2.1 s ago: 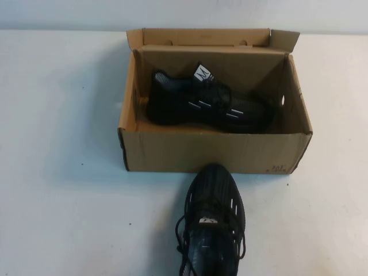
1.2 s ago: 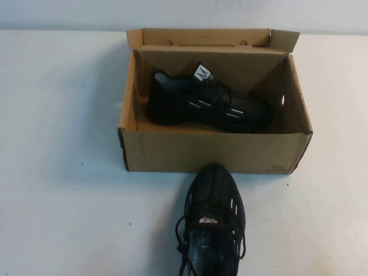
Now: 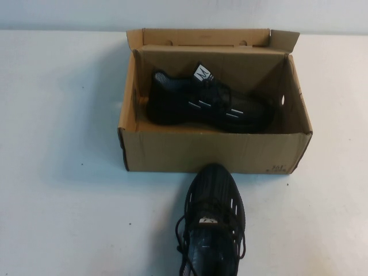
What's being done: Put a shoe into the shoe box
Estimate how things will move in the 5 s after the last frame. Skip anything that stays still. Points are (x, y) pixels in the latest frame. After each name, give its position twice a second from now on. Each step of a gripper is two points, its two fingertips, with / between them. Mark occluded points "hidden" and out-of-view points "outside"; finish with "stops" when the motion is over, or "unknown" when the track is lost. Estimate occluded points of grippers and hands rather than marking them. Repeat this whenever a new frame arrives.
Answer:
robot's right gripper: outside outside outside outside outside outside (334, 176)/(334, 176) (269, 243)/(272, 240) (201, 254)/(215, 247) (159, 266)/(188, 257) (172, 261)/(199, 254)

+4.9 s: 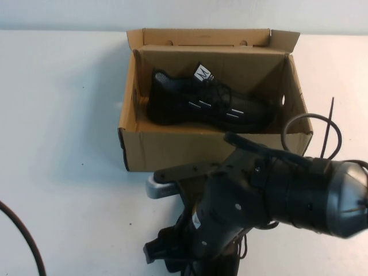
black sneaker: (213, 225) (192, 233) (171, 241) (206, 204) (235, 174) (247, 174) (260, 175) (263, 175) (254, 172) (251, 169) (248, 170)
robot's left gripper: outside outside outside (3, 221)/(4, 221) (55, 207)/(55, 207) (124, 193)/(124, 193) (128, 190)/(150, 182) (138, 168)/(160, 146) (158, 169)/(177, 142) (173, 172)/(191, 149) (177, 161)/(182, 156)
robot's right gripper: (170, 265)/(198, 257) (188, 253)/(189, 253) (178, 260)/(179, 259) (201, 220)/(202, 220) (253, 178)/(254, 177) (309, 191)/(309, 190) (326, 200)/(326, 199) (308, 188)/(308, 187) (297, 186)/(297, 185) (293, 188)/(293, 187) (290, 191)/(290, 189)

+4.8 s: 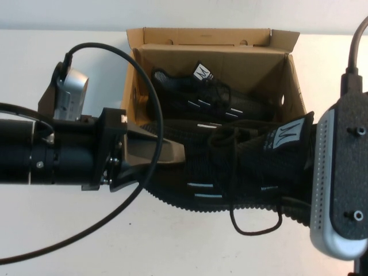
black sneaker: (250, 168) (244, 172) (241, 160) (240, 152) (239, 145) (239, 138) (235, 135) (230, 132) (228, 126) (238, 118) (285, 81)
robot's left gripper: (177, 161)/(182, 155) (177, 163)/(181, 158) (168, 147)/(173, 144) (166, 133)/(171, 130) (168, 127)/(173, 125) (168, 124)/(172, 121) (167, 122)/(172, 119) (162, 120)/(167, 118) (162, 122)/(168, 119) (161, 111)/(183, 100) (148, 113)/(174, 107)
robot's right gripper: (291, 190)/(291, 189) (282, 219)/(288, 181) (291, 189)/(320, 142) (300, 167)/(343, 146) (295, 105)/(339, 115) (244, 114)/(277, 136) (184, 115)/(215, 135) (181, 129)/(199, 137) (190, 126)/(194, 127) (207, 118)/(210, 119) (258, 67)/(261, 68)

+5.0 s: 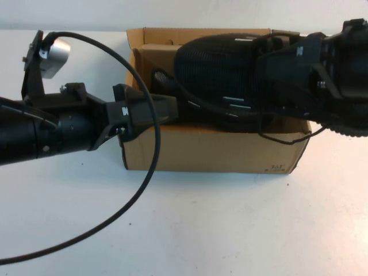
black sneaker: (285, 81) (247, 59) (221, 80) (212, 105) (206, 117) (204, 122) (208, 122) stops
robot's left gripper: (148, 113)/(174, 107) (130, 134)/(130, 134) (82, 130)/(82, 130) (75, 127)/(75, 127) (74, 126)/(75, 126) (74, 125)/(74, 125) (74, 125)/(74, 125) (74, 125)/(74, 125) (75, 127)/(75, 127) (77, 130)/(77, 130) (74, 127)/(74, 128)
robot's right gripper: (258, 67)/(261, 68) (222, 43)/(224, 44) (194, 62)/(197, 63) (191, 96)/(193, 97) (188, 109)/(190, 111) (184, 112)/(193, 119) (198, 101)/(213, 107) (202, 108)/(217, 115) (214, 114)/(228, 117) (230, 75)/(234, 75) (296, 23)/(296, 23)

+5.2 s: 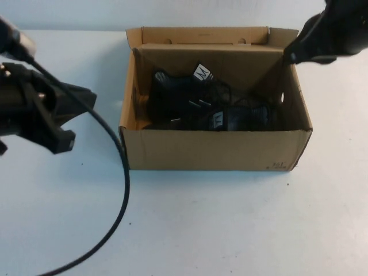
robot's left gripper: (92, 99)/(92, 99) (153, 87)/(153, 87) (157, 107)/(158, 107) (156, 105)/(156, 105) (154, 86)/(154, 86) (117, 98)/(117, 98) (112, 132)/(112, 132) (78, 186)/(78, 186) (32, 137)/(32, 137) stops
robot's right gripper: (288, 59)/(288, 59) (264, 88)/(264, 88) (245, 100)/(245, 100) (246, 119)/(246, 119) (250, 78)/(250, 78) outside outside outside outside outside outside

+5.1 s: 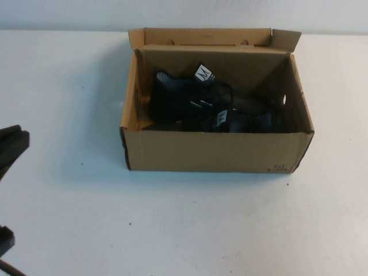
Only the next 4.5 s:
robot's left gripper: (22, 137)/(22, 137) outside (4, 262)/(4, 262) stops

